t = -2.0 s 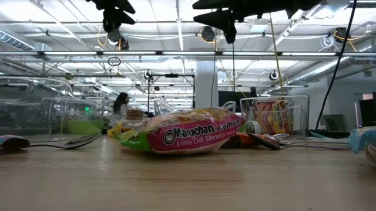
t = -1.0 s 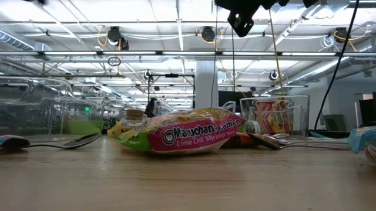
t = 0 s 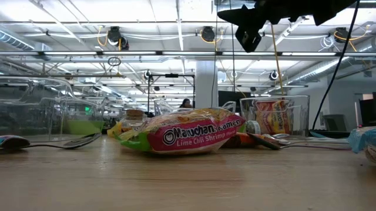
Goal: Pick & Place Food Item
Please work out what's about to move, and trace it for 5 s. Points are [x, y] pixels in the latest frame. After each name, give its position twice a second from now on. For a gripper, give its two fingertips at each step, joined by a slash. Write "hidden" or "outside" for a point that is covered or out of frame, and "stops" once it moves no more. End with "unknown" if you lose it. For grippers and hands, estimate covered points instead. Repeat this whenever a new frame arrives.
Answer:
green spice jar: hidden hidden hidden hidden hidden hidden hidden hidden [1, 72] [83, 39] [153, 28]
robot's left gripper: outside outside outside outside outside outside outside outside outside/[1, 59] [90, 40]/[102, 26] [151, 33]/[163, 17]
robot's right gripper: outside/[219, 17] outside/[219, 17] outside/[219, 16] outside/[219, 17] outside/[219, 17] outside/[220, 18] outside/[220, 18] outside/[220, 18] outside/[219, 16] outside outside

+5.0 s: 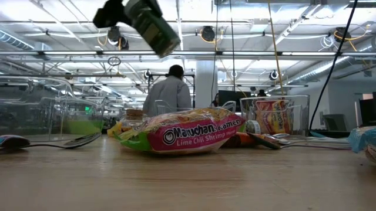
green spice jar: [153, 28] [180, 16] [181, 18] [188, 8] [191, 5] [191, 10] [195, 19] [199, 19] [200, 18] stops
robot's left gripper: [151, 33]/[163, 17] [176, 24]/[186, 6] [177, 23]/[187, 6] [182, 16]/outside [187, 8]/outside [184, 15]/outside [192, 26]/[202, 8] [195, 23]/[204, 5] [196, 21]/[205, 2] stops
robot's right gripper: outside outside [186, 6]/[193, 14] [188, 11]/[196, 17] [187, 9]/[195, 16] [185, 2]/[193, 10] [188, 8]/[194, 13] [189, 11]/[196, 17] [192, 17]/[198, 21] [194, 22]/[199, 26] [194, 23]/[199, 25]

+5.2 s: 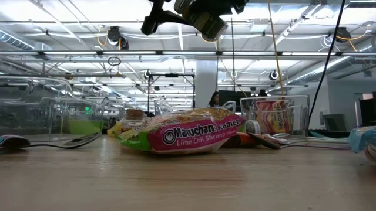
green spice jar: [201, 17] [205, 16] [211, 4] hidden hidden hidden hidden hidden hidden hidden [153, 4]
robot's left gripper: [196, 21]/outside [194, 15]/outside outside outside outside [177, 1]/outside outside outside outside outside [161, 11]/outside
robot's right gripper: [194, 23]/[199, 26] [195, 12]/[201, 17] outside outside outside outside outside outside outside outside outside

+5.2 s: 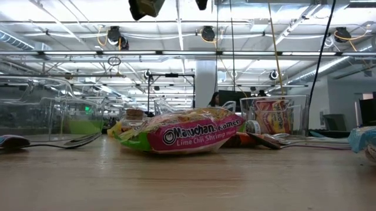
green spice jar: [153, 4] [149, 5] [148, 7] [147, 7] [147, 7] [147, 7] [152, 8] [163, 20] [183, 36] [198, 54] [205, 73]
robot's left gripper: [157, 14]/outside [152, 18]/[149, 3] [151, 23]/[148, 9] [151, 23]/[148, 9] [152, 25]/[148, 7] [152, 27]/[148, 6] [151, 16]/outside outside outside outside [153, 1]/outside
robot's right gripper: outside outside outside outside outside outside outside/[159, 1] [167, 4]/[169, 17] [184, 24]/[187, 33] [198, 46]/[202, 51] [204, 66]/[207, 69]

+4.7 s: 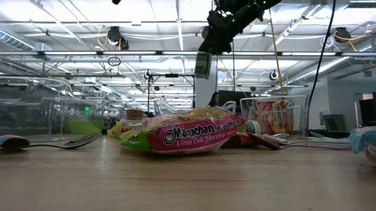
green spice jar: [204, 62] [206, 81] [209, 100] [208, 109] [203, 108] [197, 115] stops
robot's left gripper: outside [158, 4]/outside [160, 9]/outside [158, 13]/outside [156, 16]/[159, 2] stops
robot's right gripper: [201, 52]/[204, 56] [205, 75]/[208, 77] [205, 91]/[207, 92] [204, 98]/[206, 99] [198, 96]/[199, 97] [193, 103]/[194, 103] [192, 102]/[193, 103] [194, 107]/[194, 108] stops

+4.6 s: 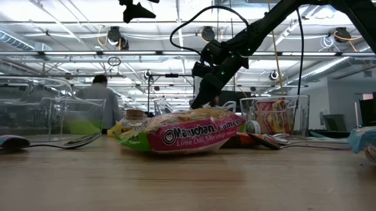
robot's left gripper: [156, 16]/[159, 1] [156, 16]/[159, 1] [156, 16]/[159, 1] [146, 1]/outside outside outside [135, 21]/outside [100, 54]/[95, 27] [97, 92]/[87, 76] [102, 123]/[92, 114] [105, 134]/[93, 127]
robot's right gripper: [193, 106]/[193, 107] [192, 105]/[193, 107] [189, 96]/[190, 98] [188, 39]/[191, 46] [183, 12]/[185, 28] [179, 7]/[182, 27] outside/[178, 15] [177, 11]/[180, 27] [175, 9]/[179, 25] [174, 5]/[180, 18] outside/[179, 10]

